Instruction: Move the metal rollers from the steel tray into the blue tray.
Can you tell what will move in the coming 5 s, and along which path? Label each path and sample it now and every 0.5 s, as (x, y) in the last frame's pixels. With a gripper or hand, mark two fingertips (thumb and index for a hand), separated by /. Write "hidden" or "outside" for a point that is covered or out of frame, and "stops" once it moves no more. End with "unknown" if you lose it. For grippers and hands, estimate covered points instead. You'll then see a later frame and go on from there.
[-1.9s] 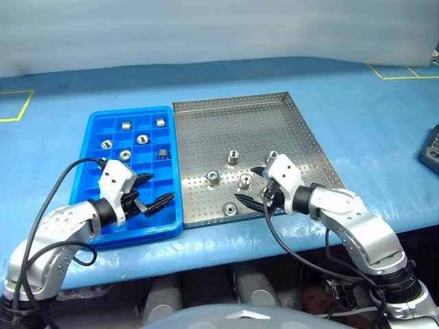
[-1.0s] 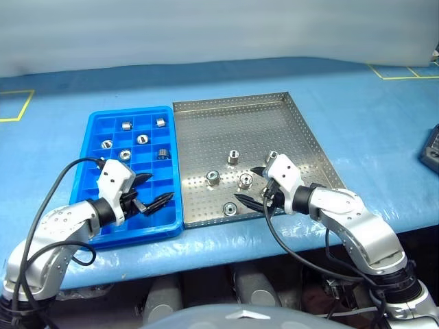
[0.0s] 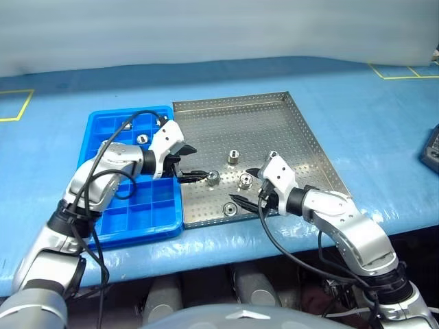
metal roller: (213, 178) (209, 178) (196, 166) (179, 146) (142, 147) (110, 163) (95, 174) (84, 184) (73, 193) (70, 196) (75, 191)
metal roller: (233, 157) (229, 156) (226, 156) (227, 156) (231, 157) (237, 157) (230, 157) (221, 157) (211, 157) (204, 154) (157, 122)
metal roller: (246, 181) (241, 180) (239, 180) (239, 180) hidden hidden hidden hidden (225, 179) stops
metal roller: (272, 158) (267, 156) (265, 155) (266, 155) (270, 157) (276, 159) (269, 158) (259, 155) (249, 152) (247, 152) (251, 153)
metal roller: hidden (263, 191) hidden hidden hidden (274, 194) (267, 192) (258, 189) (250, 186) (247, 186) (251, 188)
metal roller: (230, 209) (226, 208) (224, 208) (224, 208) (226, 208) hidden hidden hidden (213, 208) stops
left gripper: (197, 151)/(210, 174) (205, 163)/(214, 186) (196, 157)/(205, 174) (178, 138)/(191, 148) (136, 142)/(153, 146) (104, 160)/(119, 161) (130, 156)/(146, 160) (170, 147)/(187, 153) (210, 138)/(228, 147) (200, 148)/(212, 156) (152, 120)/(167, 124)
right gripper: (229, 195)/(245, 170) (228, 195)/(245, 171) (223, 195)/(241, 171) (216, 194)/(233, 169) (198, 199)/(215, 172) (192, 203)/(209, 175) (200, 200)/(218, 173) (212, 195)/(231, 170) (223, 189)/(244, 167) (222, 187)/(243, 164) (217, 186)/(236, 161)

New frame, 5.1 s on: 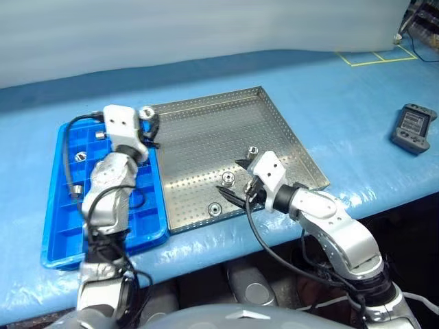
metal roller: (76, 190) (106, 171) (114, 167) (112, 169) hidden (85, 184) (73, 193) (64, 200) (67, 197) (72, 193) hidden
metal roller: (146, 114) (91, 162) (93, 198) hidden hidden (78, 234) (69, 245) (62, 254) (65, 251) (69, 247) hidden
metal roller: (228, 179) hidden hidden hidden (251, 182) (235, 180) (226, 179) (219, 179) (202, 160) (180, 136) (129, 155)
metal roller: (252, 153) (279, 160) (286, 163) (285, 162) (280, 160) (261, 155) (250, 153) (242, 151) (245, 152) (250, 152) (273, 159)
metal roller: (215, 209) (234, 210) hidden hidden (235, 210) (221, 209) (213, 209) (208, 210) (210, 210) (213, 210) (229, 210)
left gripper: (140, 113)/(157, 115) (82, 162)/(104, 161) (84, 197)/(104, 197) (77, 190)/(117, 182) (132, 126)/(165, 138) (203, 136)/(221, 158) (211, 152)/(224, 174) (215, 167)/(224, 188) (198, 151)/(211, 166) (176, 130)/(193, 138) (120, 151)/(140, 156)
right gripper: (216, 186)/(235, 161) (187, 199)/(199, 167) (174, 214)/(183, 178) (175, 214)/(184, 178) (213, 188)/(231, 162) (238, 187)/(258, 164) (239, 186)/(262, 165) (240, 185)/(263, 164) (231, 183)/(254, 162) (220, 181)/(242, 159) (196, 189)/(214, 163)

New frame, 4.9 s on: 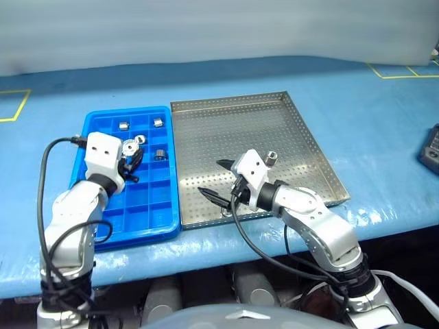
metal roller: hidden (107, 171) (107, 171) (100, 175) (93, 179) (92, 180) (92, 180) (93, 179) (100, 175) (105, 173) (105, 173)
metal roller: hidden hidden hidden hidden (84, 228) (83, 229) (83, 229) (84, 229) (90, 224) (94, 220) (94, 220)
metal roller: (130, 148) (121, 182) (127, 192) (118, 197) (110, 203) (109, 204) (109, 204) (110, 203) (116, 200) (120, 197) (120, 197)
metal roller: (271, 158) (279, 161) (279, 161) (272, 162) hidden (236, 146) (233, 160) (233, 164) hidden (242, 166) (241, 165)
left gripper: (122, 145)/(142, 149) (112, 178)/(133, 180) (112, 178)/(142, 181) (157, 157)/(186, 169) (198, 156)/(225, 177) (218, 177)/(242, 202) (220, 182)/(243, 207) (218, 182)/(242, 207) (215, 183)/(240, 208) (216, 181)/(240, 206) (216, 179)/(241, 202)
right gripper: (198, 187)/(216, 162) (189, 195)/(206, 167) (191, 195)/(208, 167) (228, 169)/(251, 155) (251, 155)/(278, 148) (253, 155)/(280, 149) (253, 155)/(279, 149) (244, 139)/(272, 134) (225, 137)/(252, 131) (227, 158)/(251, 150) (231, 166)/(248, 157)
white-gloved hand: outside outside outside outside (298, 147)/(291, 139) (246, 151)/(237, 143) (266, 126)/(260, 119) outside outside outside outside

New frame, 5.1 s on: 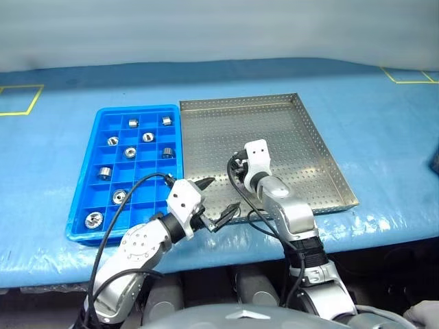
metal roller: (105, 173) (114, 168) (131, 160) (139, 157) (125, 164) (99, 176) (88, 183) (88, 182) (95, 178) (115, 168) (139, 157)
metal roller: (94, 220) (101, 214) (114, 205) hidden hidden (84, 228) (80, 233) (80, 232) (86, 227) (103, 214) (123, 199)
metal roller: (120, 197) (127, 193) (142, 184) (150, 182) (138, 188) (115, 200) (106, 206) (106, 206) (111, 202) (129, 193) (150, 182)
metal roller: (240, 165) (205, 138) (176, 142) (179, 156) (167, 164) (143, 172) (132, 175) (133, 175) (139, 173) (157, 167) (178, 160)
metal roller: hidden hidden (295, 206) (302, 210) (291, 205) (270, 194) (261, 190) (261, 190) (242, 170) (212, 168) (187, 179)
metal roller: (233, 210) (236, 212) hidden hidden hidden (226, 209) (222, 209) (223, 209) (227, 210) (240, 212) (255, 216)
left gripper: (215, 178)/(241, 202) (173, 167)/(204, 181) (150, 174)/(184, 183) (144, 178)/(179, 185) (169, 175)/(201, 188) (208, 175)/(234, 196) (223, 185)/(247, 210) (224, 186)/(247, 212) (193, 165)/(221, 182) (165, 170)/(197, 181) (148, 184)/(183, 193)
right gripper: (232, 167)/(247, 158) (196, 137)/(212, 129) (167, 146)/(184, 136) (165, 157)/(187, 146) (191, 162)/(217, 146) (240, 167)/(264, 150) (252, 188)/(272, 173) (254, 194)/(269, 181) (235, 174)/(249, 163) (205, 173)/(219, 161) (180, 185)/(193, 172)
white-gloved hand: outside outside outside outside outside (409, 295)/(403, 289) (403, 285)/(397, 279) (403, 285)/(397, 280) (408, 292)/(402, 287) outside outside

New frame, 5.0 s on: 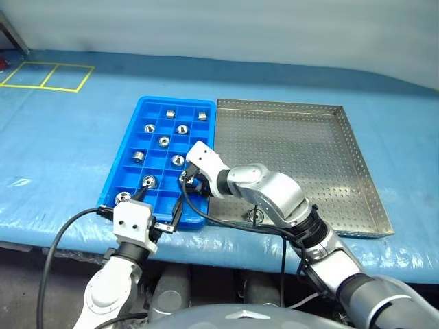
metal roller: (139, 157) (126, 162) (113, 168) (112, 168) (111, 169) (111, 169) (112, 168) (118, 166) (133, 159) (138, 157) (138, 157)
metal roller: (123, 199) (112, 207) (102, 214) (100, 215) (99, 216) (99, 216) (101, 215) (105, 212) (119, 202) (123, 199) (123, 199)
metal roller: (150, 182) (139, 187) (128, 193) (127, 194) (125, 194) (125, 194) (126, 194) hidden (145, 183) (149, 182) (149, 182)
metal roller: (178, 160) (166, 163) (155, 167) (154, 167) (153, 167) (153, 167) (154, 167) (159, 166) (172, 162) hidden (178, 160)
metal roller: (187, 179) (183, 184) hidden hidden (172, 189) (172, 189) (174, 189) (178, 188) (191, 185) hidden hidden
metal roller: (255, 216) (247, 214) (239, 212) (238, 211) (238, 210) (240, 205) (235, 186) (213, 164) (182, 169) (170, 196) (167, 204)
left gripper: (148, 184)/(183, 193) (177, 178)/(207, 194) (189, 176)/(218, 195) (185, 176)/(214, 194) (180, 176)/(210, 192) (178, 175)/(208, 191) (167, 172)/(198, 186) (140, 172)/(175, 180) (111, 195)/(151, 197) (112, 207)/(152, 209) (123, 195)/(162, 202)
right gripper: (180, 185)/(193, 172) (211, 180)/(231, 162) (227, 185)/(248, 167) (229, 196)/(247, 181) (232, 207)/(245, 194) (234, 207)/(247, 195) (229, 189)/(242, 178) (207, 167)/(220, 155) (175, 172)/(188, 160) (165, 199)/(176, 186) (152, 194)/(173, 169)

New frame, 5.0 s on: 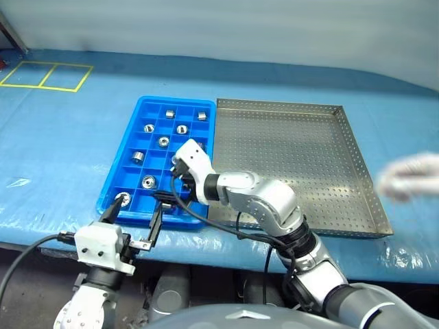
metal roller: (138, 157) (122, 164) (119, 165) (118, 165) (118, 165) (118, 165) (118, 165) (118, 165) (116, 166) (115, 167) (112, 169)
metal roller: (123, 199) hidden hidden hidden hidden hidden hidden hidden hidden hidden (100, 215)
metal roller: (149, 182) (136, 188) (132, 190) (133, 182) hidden hidden hidden hidden hidden hidden (242, 182)
metal roller: (178, 160) (163, 164) (157, 163) (140, 169) hidden hidden hidden hidden hidden hidden hidden
metal roller: (167, 204) (157, 206) (155, 207) (154, 207) (154, 207) (154, 207) (154, 207) (154, 207) (153, 208) (152, 208) (149, 209)
left gripper: (123, 195)/(162, 202) (141, 181)/(176, 193) (145, 183)/(178, 197) (145, 185)/(178, 198) (145, 185)/(178, 198) (145, 186)/(178, 199) (145, 186)/(177, 199) (145, 186)/(177, 199) (148, 183)/(180, 197) (151, 181)/(182, 194) (154, 176)/(186, 191)
right gripper: (152, 194)/(173, 169) (185, 178)/(205, 160) (183, 179)/(203, 161) (181, 181)/(201, 162) (180, 181)/(201, 162) (179, 181)/(200, 163) (177, 182)/(198, 163) (179, 179)/(201, 161) (193, 166)/(217, 150) (208, 153)/(234, 140) (225, 146)/(253, 136)
white-gloved hand: (388, 186)/(377, 186) (167, 141)/(160, 135) (157, 161)/(148, 152) (142, 168)/(133, 161) (360, 119)/(350, 107) outside (297, 180)/(293, 171) (369, 248)/(358, 239) outside outside outside

